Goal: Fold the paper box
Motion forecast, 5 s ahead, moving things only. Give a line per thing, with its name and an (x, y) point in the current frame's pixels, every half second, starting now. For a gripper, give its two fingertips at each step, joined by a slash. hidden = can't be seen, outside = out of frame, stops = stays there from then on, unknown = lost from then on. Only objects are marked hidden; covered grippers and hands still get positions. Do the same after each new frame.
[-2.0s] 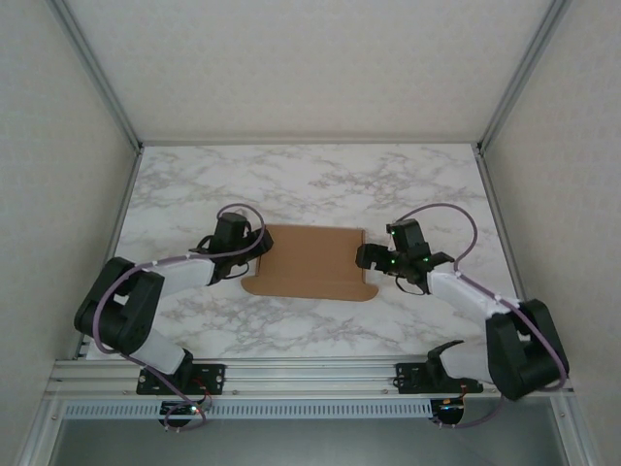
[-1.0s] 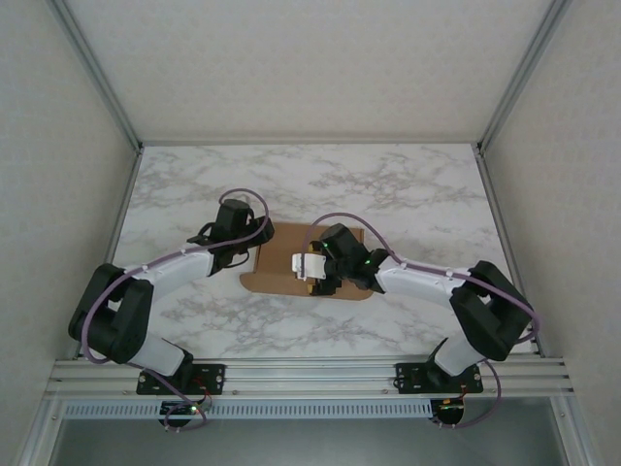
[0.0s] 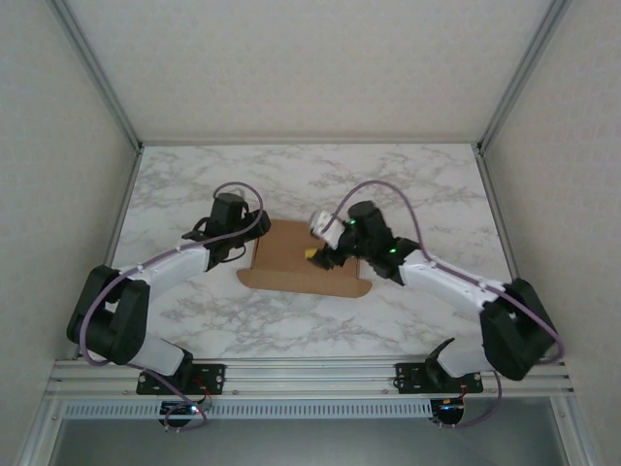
brown cardboard box: (306, 259) (304, 257) (302, 256) (300, 252) (299, 248) (300, 242) (306, 239) (308, 238) (305, 234) (301, 229) (299, 228)
robot's left gripper: (250, 224)/(264, 218) (252, 234)/(263, 229) (250, 231)/(256, 229) (250, 226)/(253, 224) (247, 225)/(250, 223) (229, 228)/(242, 222) (263, 229)/(282, 245) (280, 245)/(293, 265) (287, 239)/(296, 259) (288, 234)/(296, 251) (284, 227)/(291, 238)
robot's right gripper: (307, 253)/(317, 230) (355, 227)/(371, 226) (355, 239)/(375, 250) (351, 236)/(367, 251) (331, 240)/(343, 253) (329, 241)/(335, 253) (332, 239)/(338, 252) (333, 240)/(338, 253) (331, 238)/(336, 250) (324, 238)/(328, 251) (320, 231)/(325, 250)

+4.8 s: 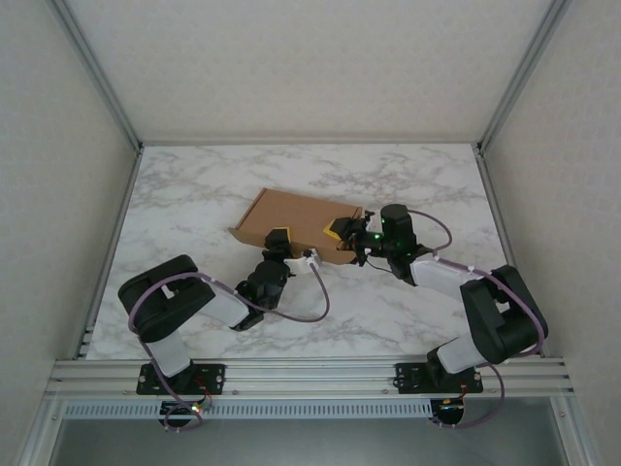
brown cardboard box: (299, 225) (299, 233) (300, 240) (304, 247) (308, 254) (311, 260) (311, 266) (311, 271) (316, 278) (319, 285) (319, 293)
robot's left gripper: (287, 227)/(294, 240) (281, 225)/(288, 237) (286, 239)/(291, 256) (295, 255)/(297, 273) (304, 260)/(306, 282) (304, 248)/(307, 271) (306, 232)/(311, 264) (304, 217)/(314, 255) (306, 218)/(318, 257) (305, 220)/(322, 258) (268, 167)/(311, 188)
robot's right gripper: (325, 231)/(329, 245) (336, 228)/(348, 252) (372, 220)/(398, 236) (350, 234)/(359, 240) (303, 255)/(307, 257) (297, 256)/(302, 258) (295, 252)/(307, 256) (295, 249)/(309, 254) (298, 245)/(311, 248) (299, 252)/(312, 254) (299, 255)/(310, 256)

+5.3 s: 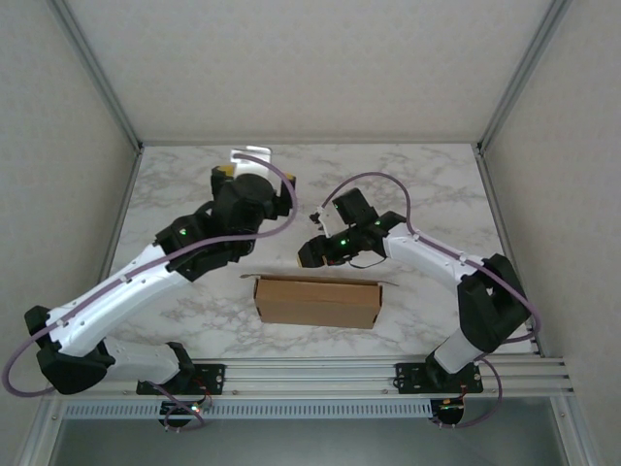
robot's left gripper: (236, 168)/(282, 175) (237, 177)/(279, 175) (265, 209)/(302, 208) (281, 233)/(317, 235) (284, 267)/(308, 268) (285, 275)/(308, 276) (285, 274)/(308, 275) (281, 272)/(304, 272) stops
robot's right gripper: (299, 263)/(311, 262) (308, 259)/(322, 255) (333, 271)/(340, 267) (331, 283)/(338, 277) (335, 282)/(343, 276) (328, 291)/(350, 271) (317, 307)/(337, 283) (316, 298)/(329, 277) (307, 295)/(318, 265) (308, 302)/(318, 270) (309, 308)/(321, 276)

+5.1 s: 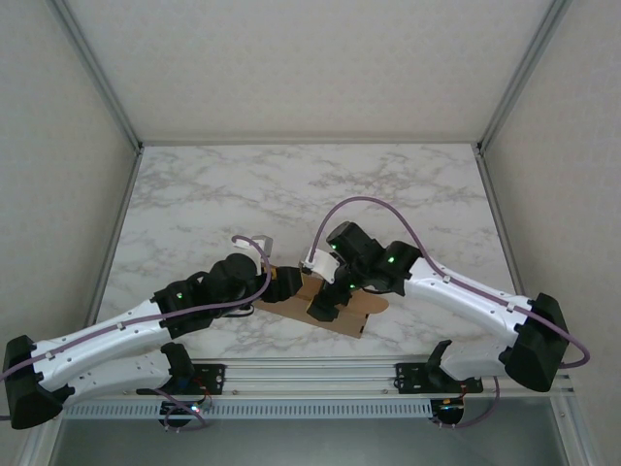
brown cardboard box: (315, 302) (310, 292) (302, 275) (297, 257) (296, 255) stops
robot's left gripper: (276, 271)/(299, 272) (270, 270)/(295, 270) (250, 240)/(275, 235) (257, 224)/(276, 212) (264, 232)/(280, 219) (264, 233)/(280, 219) (263, 234)/(279, 222) (261, 235)/(278, 223) (261, 235)/(278, 223) (256, 237)/(277, 223) (219, 221)/(244, 206)
robot's right gripper: (309, 309)/(321, 277) (313, 292)/(318, 273) (307, 272)/(310, 257) (303, 254)/(306, 240) (301, 260)/(306, 236) (307, 238)/(326, 206) (353, 213)/(376, 211) (348, 238)/(364, 243) (342, 242)/(353, 246) stops

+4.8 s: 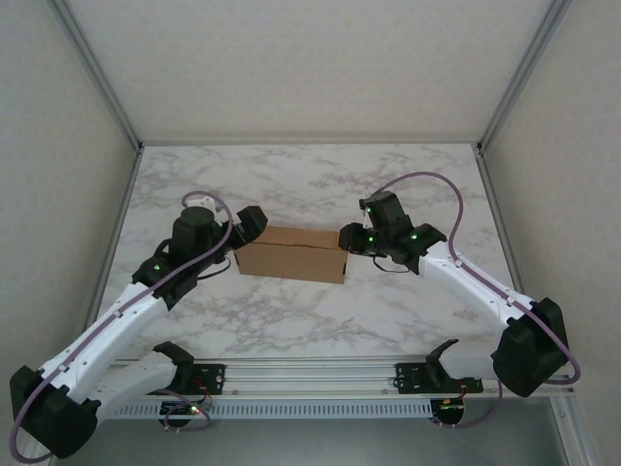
robot's left gripper: (236, 226)/(261, 212) (222, 224)/(247, 208) (232, 232)/(251, 216) (222, 232)/(246, 215) (204, 211)/(232, 197) (194, 208)/(227, 203) (189, 200)/(224, 194) (188, 204)/(222, 197) stops
robot's right gripper: (342, 240)/(351, 242) (343, 241)/(351, 243) (342, 241)/(351, 243) (343, 244)/(368, 244) (343, 238)/(367, 227) (345, 261)/(358, 242) (337, 271)/(352, 241) (336, 273)/(353, 242) (343, 262)/(356, 230) (343, 255)/(354, 222) (342, 258)/(349, 228)

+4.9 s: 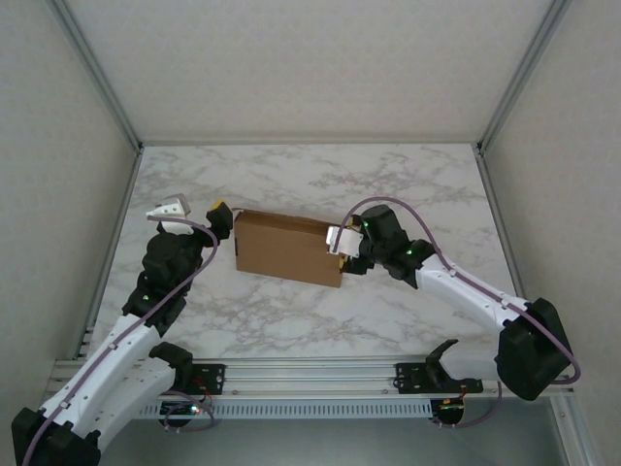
robot's left gripper: (185, 207)/(219, 200) (185, 207)/(218, 200) (184, 206)/(218, 199) (185, 199)/(220, 193) (182, 191)/(220, 198) (186, 216)/(213, 232) (207, 217)/(222, 236) (210, 223)/(221, 238) (212, 224)/(221, 236) (218, 228)/(221, 232) (223, 231)/(224, 232)
robot's right gripper: (342, 258)/(349, 227) (338, 261)/(341, 235) (342, 258)/(346, 230) (341, 264)/(347, 231) (345, 239)/(362, 209) (358, 253)/(376, 227) (367, 266)/(386, 240) (367, 265)/(385, 240) (363, 265)/(380, 241) (356, 261)/(373, 239) (351, 240)/(363, 221)

